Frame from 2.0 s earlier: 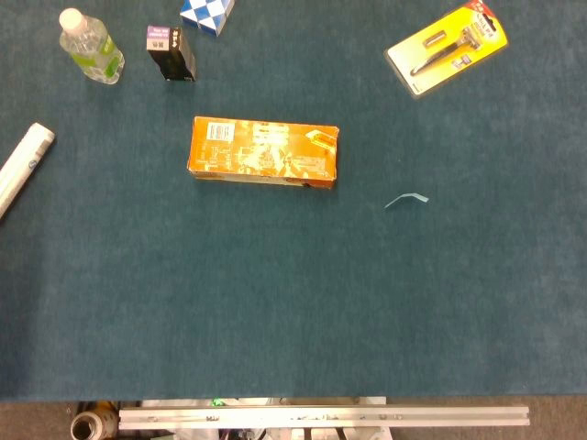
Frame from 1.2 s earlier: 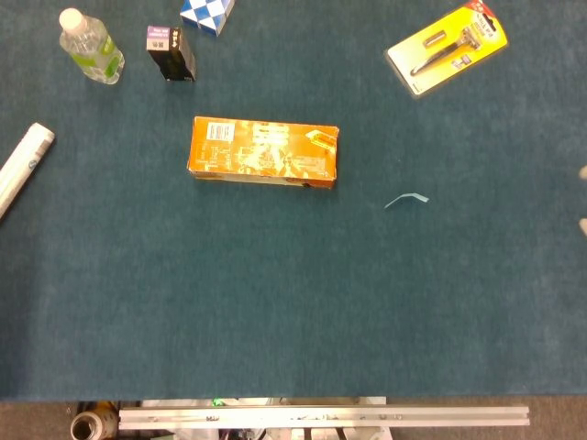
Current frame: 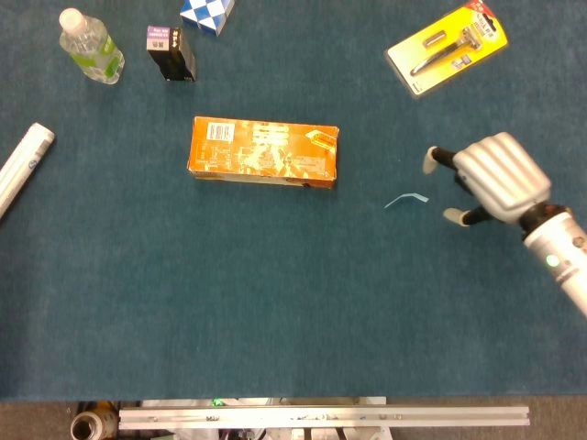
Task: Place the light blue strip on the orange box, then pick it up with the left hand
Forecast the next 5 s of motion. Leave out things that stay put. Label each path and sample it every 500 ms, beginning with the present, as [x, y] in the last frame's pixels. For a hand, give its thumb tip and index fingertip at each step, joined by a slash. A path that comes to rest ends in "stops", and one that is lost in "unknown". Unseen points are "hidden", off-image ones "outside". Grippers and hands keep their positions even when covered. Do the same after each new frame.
light blue strip: [407, 197] [407, 197] [407, 197] [407, 197] [407, 197] [405, 198] [383, 190] [340, 174] [303, 160] [278, 151] [269, 144]
right robot hand: [446, 213]/[427, 171] [417, 206]/[405, 181] [406, 209]/[396, 191] [403, 203]/[396, 191] [401, 203]/[397, 195] [397, 201]/[397, 197] [377, 192]/[377, 187] [333, 176]/[333, 170] [300, 161]/[299, 154] [275, 152]/[275, 145] [264, 143]/[264, 137]

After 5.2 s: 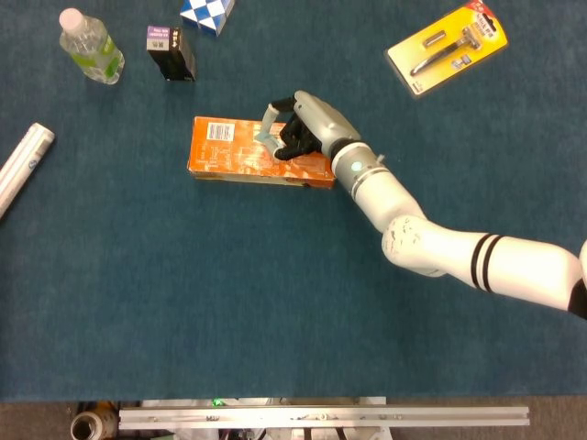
left robot hand: outside outside outside outside outside [51, 205]/[73, 144] [122, 196]/[162, 147] [190, 190]/[237, 151] [218, 185]/[264, 149] [234, 183]/[278, 149] [235, 185]/[277, 153]
right robot hand: [263, 138]/[262, 134] [269, 151]/[263, 116] [288, 155]/[285, 81] [359, 148]/[359, 56] [478, 148]/[479, 67] [550, 152]/[555, 79] [580, 149]/[585, 82] [578, 144]/[584, 77] [578, 141]/[582, 77] [579, 139]/[581, 79] outside

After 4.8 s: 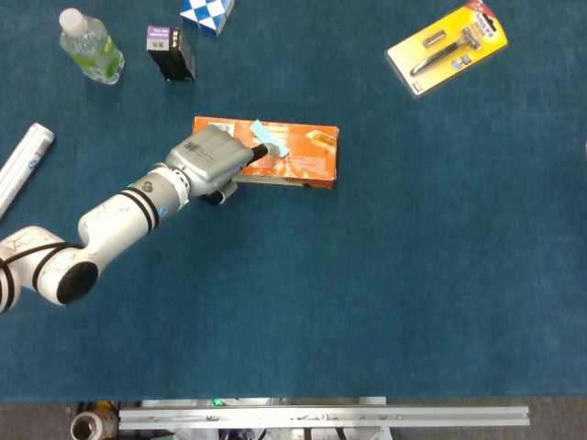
left robot hand: [236, 184]/[278, 152] [235, 186]/[276, 155] [242, 186]/[283, 156] [246, 188]/[286, 157] [248, 185]/[288, 153] [248, 188]/[289, 157] stops

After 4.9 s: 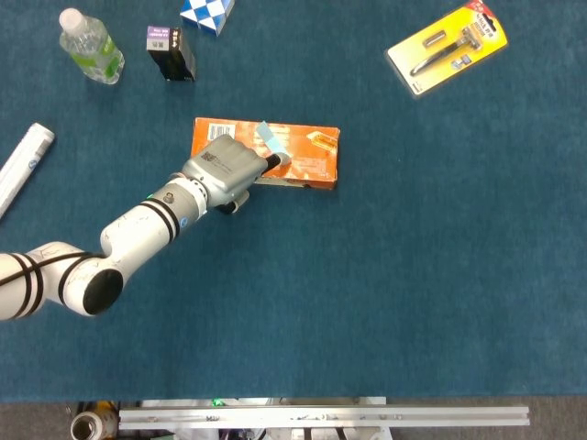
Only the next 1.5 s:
left robot hand: [248, 193]/[289, 161] [242, 186]/[283, 154] [215, 174]/[257, 128] [90, 166]/[105, 96]

